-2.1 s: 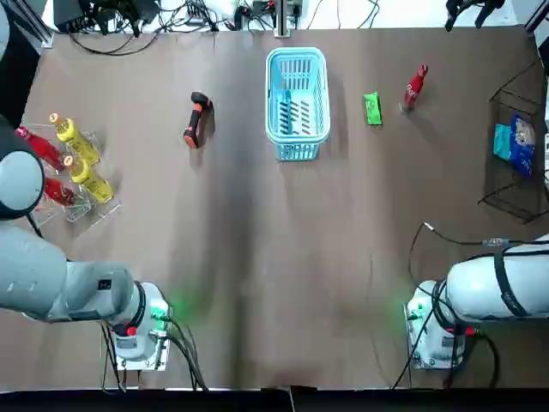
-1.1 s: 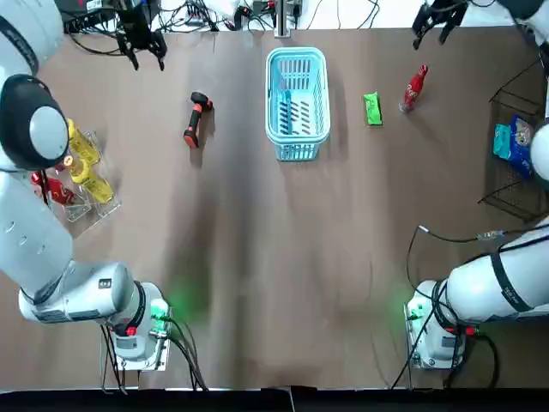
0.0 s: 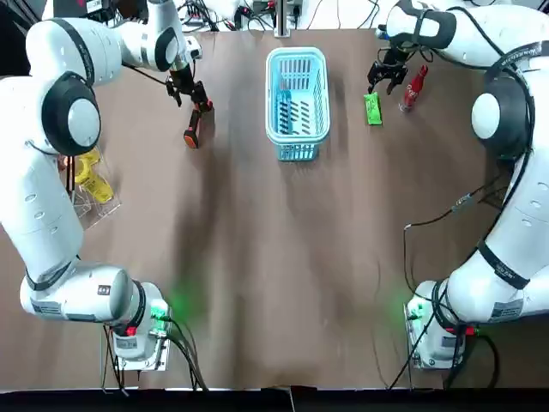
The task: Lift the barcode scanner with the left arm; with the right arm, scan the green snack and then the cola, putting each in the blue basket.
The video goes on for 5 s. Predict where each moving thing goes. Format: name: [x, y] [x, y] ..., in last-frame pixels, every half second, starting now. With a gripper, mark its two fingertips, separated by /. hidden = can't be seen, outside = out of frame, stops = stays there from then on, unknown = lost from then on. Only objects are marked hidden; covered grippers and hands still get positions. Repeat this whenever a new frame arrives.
black and orange barcode scanner: [196, 118] [196, 118] [196, 118] [196, 118] [196, 118] [194, 113] [189, 103] [180, 78] [199, 68] [223, 63] [247, 58]
green snack packet: [372, 109] [372, 109] [372, 109] [373, 111] [373, 111] [371, 88] [360, 64] [331, 58] [310, 54] [301, 57] [293, 59]
left gripper: [179, 106]/[202, 109] [185, 110]/[207, 114] [186, 112]/[207, 118] [188, 115]/[204, 120] [190, 117]/[202, 121] [188, 114]/[198, 117] [183, 104]/[193, 106] [173, 80]/[184, 82] [191, 68]/[204, 67] [215, 65]/[228, 63] [239, 62]/[252, 58]
right gripper: [370, 93]/[388, 94] [376, 102]/[386, 104] [374, 107]/[381, 109] [375, 110]/[379, 109] [376, 109]/[378, 108] [374, 86]/[377, 86] [363, 60]/[366, 61] [335, 54]/[337, 56] [315, 50]/[317, 52] [306, 53]/[308, 54] [297, 55]/[300, 57]

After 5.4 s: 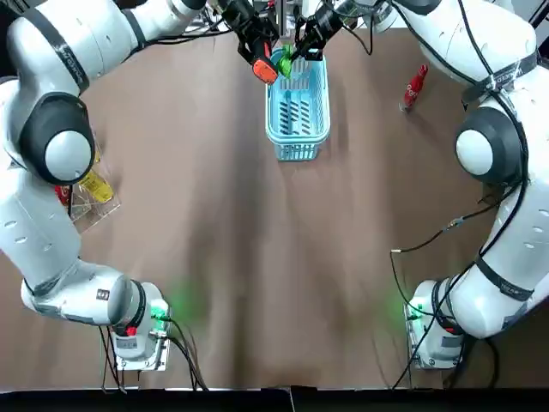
black and orange barcode scanner: [266, 54] [271, 58] [266, 55] [232, 61] [197, 67] [188, 70] [189, 72] [190, 74] [191, 75] stops
green snack packet: [286, 61] [286, 61] [286, 61] [290, 69] [294, 79] [297, 95] [311, 106] stops
left gripper: [258, 59]/[271, 54] [264, 63]/[277, 58] [258, 61]/[271, 55] [224, 64]/[237, 61] [190, 69]/[202, 68] [180, 73]/[192, 73] [181, 75]/[193, 75] [183, 76]/[195, 76] [184, 77]/[196, 77] stops
right gripper: [290, 58]/[293, 59] [290, 58]/[293, 59] [290, 58]/[293, 59] [293, 66]/[296, 67] [297, 76]/[299, 77] [295, 84]/[299, 87] [299, 75]/[306, 79] [335, 51]/[343, 55] [397, 51]/[406, 53] [422, 53]/[435, 51] [420, 62]/[432, 59]

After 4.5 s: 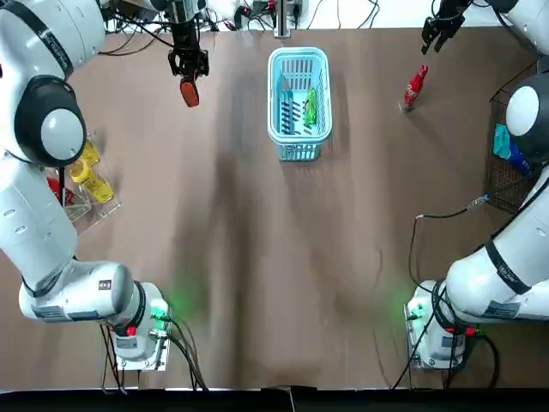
black and orange barcode scanner: [193, 76] [193, 77] [194, 78] [194, 78] [195, 78] [196, 78] [198, 76] [218, 65] [233, 62] [242, 65] [251, 67]
red cola bottle: [413, 89] [413, 89] [413, 89] [413, 89] [413, 89] [411, 86] [406, 76] [377, 66] [350, 65] [328, 67] [306, 69]
left gripper: [185, 79]/[197, 79] [186, 80]/[198, 80] [186, 80]/[198, 80] [186, 81]/[198, 81] [187, 81]/[199, 81] [188, 80]/[200, 80] [191, 79]/[203, 78] [209, 68]/[222, 65] [223, 65]/[237, 61] [232, 67]/[246, 63] [242, 68]/[254, 65]
right gripper: [424, 53]/[437, 51] [420, 62]/[432, 59] [417, 71]/[428, 68] [415, 77]/[424, 74] [415, 78]/[423, 76] [415, 73]/[423, 72] [415, 59]/[423, 59] [388, 45]/[396, 47] [360, 42]/[368, 45] [337, 43]/[346, 46] [314, 45]/[324, 48]

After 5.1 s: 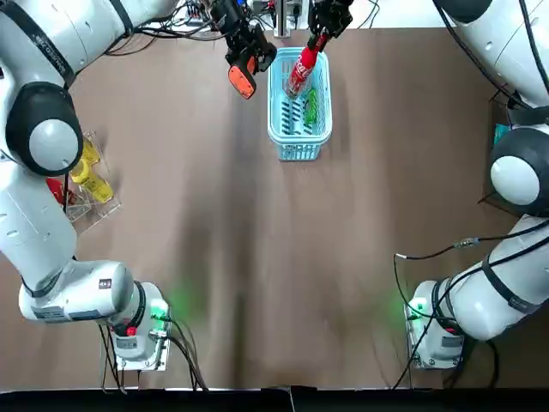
black and orange barcode scanner: [252, 67] [254, 68] [259, 70] [262, 68] [263, 68] [263, 68] [265, 69] [271, 71] [275, 72] [253, 70] [222, 67]
left gripper: [243, 69]/[256, 65] [245, 70]/[258, 67] [250, 72]/[263, 68] [254, 70]/[267, 67] [256, 70]/[269, 66] [256, 70]/[269, 66] [257, 71]/[270, 67] [264, 73]/[276, 70] [267, 75]/[280, 72] [245, 72]/[258, 69] [213, 68]/[227, 66]

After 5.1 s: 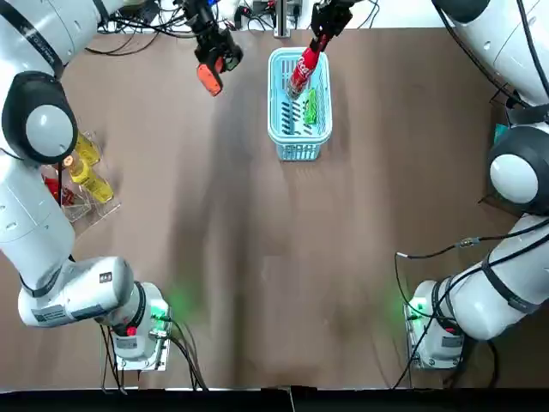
black and orange barcode scanner: [218, 66] [185, 88] [178, 108] [180, 117] [183, 125] [185, 132] stops
red cola bottle: [304, 70] [313, 82] [310, 104] [307, 111] [304, 115] [301, 119] stops
left gripper: [209, 68]/[223, 65] [176, 89]/[190, 89] [171, 110]/[184, 110] [173, 118]/[188, 118] [175, 125]/[192, 124] [176, 129]/[196, 127] [159, 91]/[183, 94] [143, 60]/[171, 66] [125, 40]/[156, 43] [106, 32]/[140, 30] [106, 33]/[140, 32]
right gripper: [313, 46]/[323, 49] [319, 60]/[329, 62] [311, 85]/[320, 87] [306, 95]/[315, 96] [302, 103]/[311, 103] [298, 110]/[307, 110] [295, 109]/[309, 109] [290, 103]/[313, 102] [314, 71]/[340, 70] [375, 28]/[403, 27] [421, 25]/[450, 22]

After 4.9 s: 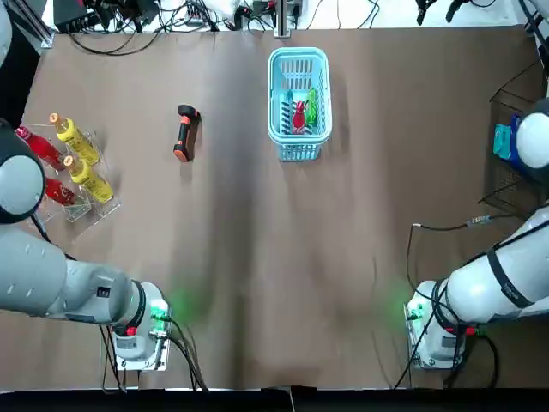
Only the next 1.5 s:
right gripper: [419, 24]/[449, 21] [424, 28]/[454, 24] [429, 31]/[460, 27] [432, 33]/[463, 28]

